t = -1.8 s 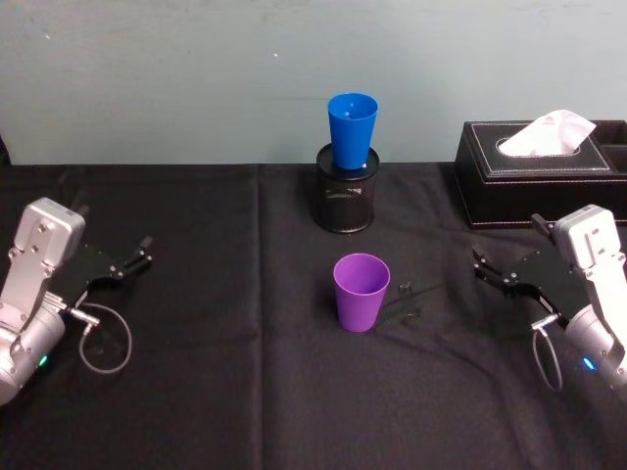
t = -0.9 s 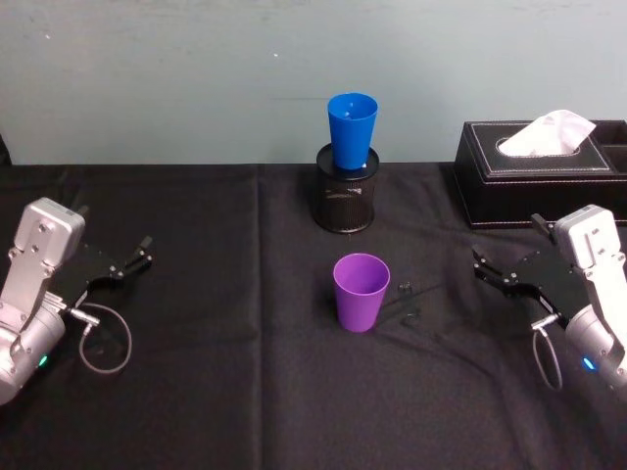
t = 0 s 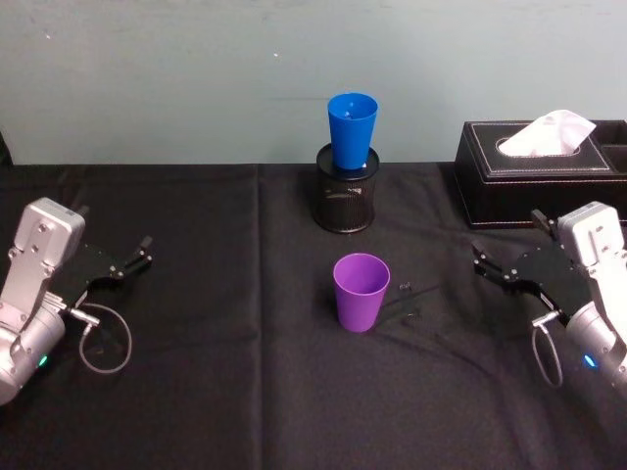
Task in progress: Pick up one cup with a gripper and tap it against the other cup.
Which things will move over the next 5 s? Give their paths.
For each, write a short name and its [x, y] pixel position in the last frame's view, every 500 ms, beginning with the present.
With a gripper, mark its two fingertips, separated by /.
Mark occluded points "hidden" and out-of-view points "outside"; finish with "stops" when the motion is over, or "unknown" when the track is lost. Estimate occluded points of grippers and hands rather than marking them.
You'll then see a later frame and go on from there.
purple plastic cup: [361, 292] [361, 292] [361, 292] [361, 292] [361, 292] [360, 292] [360, 292] [360, 292] [360, 292] [360, 292] [364, 262]
robot's right gripper: [477, 245]/[533, 215] [468, 229]/[525, 197] [409, 305]/[453, 264] [378, 331]/[418, 289] [358, 320]/[397, 279] [342, 305]/[380, 266] [332, 298]/[370, 258] [335, 295]/[368, 260] [338, 292]/[366, 263] [338, 292]/[366, 263] [340, 267]/[369, 239]

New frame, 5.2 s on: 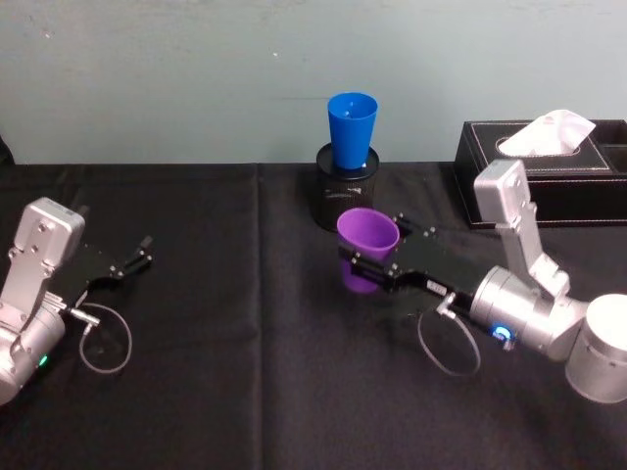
purple plastic cup: [366, 250] [369, 211] [368, 204] stops
robot's right gripper: [343, 246]/[373, 218] [345, 207]/[375, 178] [344, 202]/[373, 172] stops

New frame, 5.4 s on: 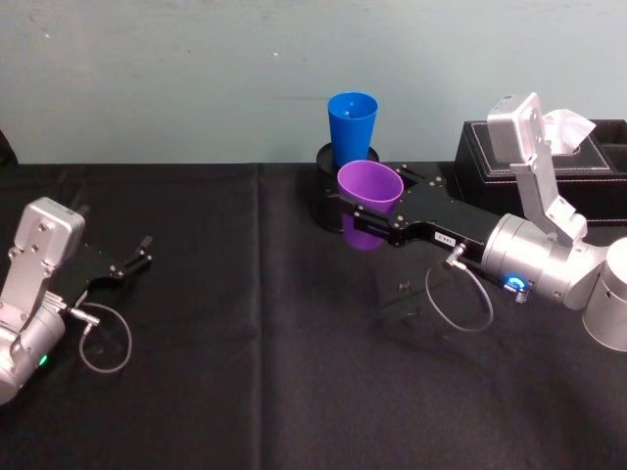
purple plastic cup: [368, 204] [368, 204] [368, 195] [366, 182] [363, 168] [363, 161] [361, 153] [361, 149] [362, 147] stops
robot's right gripper: [344, 201]/[374, 172] [344, 201]/[374, 172] [344, 191]/[374, 163] [343, 172]/[374, 150] [341, 160]/[372, 140] [340, 153]/[371, 134] [338, 145]/[369, 127] [338, 132]/[371, 115] stops

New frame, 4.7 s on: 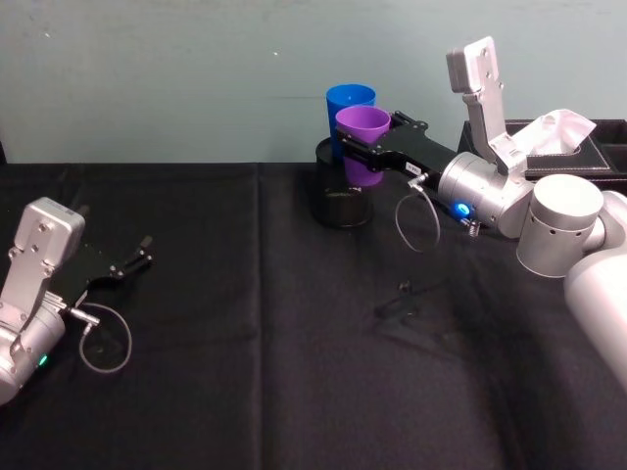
purple plastic cup: [363, 144] [363, 144] [363, 144] [363, 144] [363, 144] [363, 144] [363, 144] [363, 144] [362, 146] [360, 162] [367, 203]
robot's right gripper: [339, 132]/[371, 115] [339, 132]/[371, 115] [339, 132]/[371, 115] [339, 132]/[371, 115] [339, 132]/[371, 115] [339, 132]/[371, 115] [339, 132]/[371, 115] [339, 132]/[371, 115] [338, 133]/[370, 115] [335, 150]/[366, 131] [343, 194]/[374, 170]

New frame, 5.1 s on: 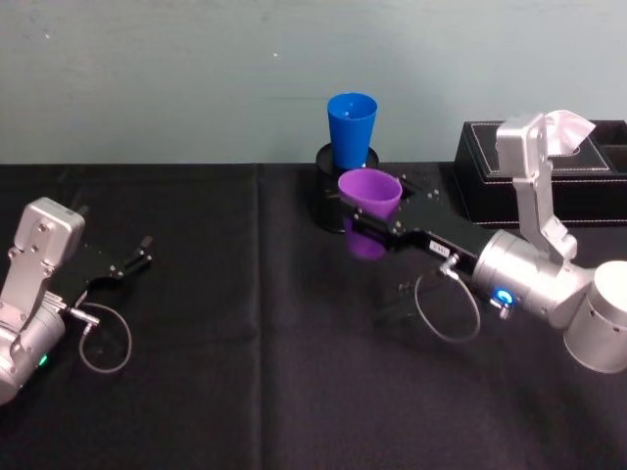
purple plastic cup: [368, 212] [371, 261] [370, 276] [370, 287] [371, 290] stops
robot's right gripper: [344, 206]/[374, 182] [347, 256]/[376, 230] [349, 272]/[377, 247] [346, 282]/[373, 257] [345, 284]/[376, 255] [343, 287]/[380, 253] [343, 277]/[383, 240] [366, 219]/[414, 190] [412, 209]/[468, 197] [411, 224]/[466, 212] [412, 223]/[467, 212]

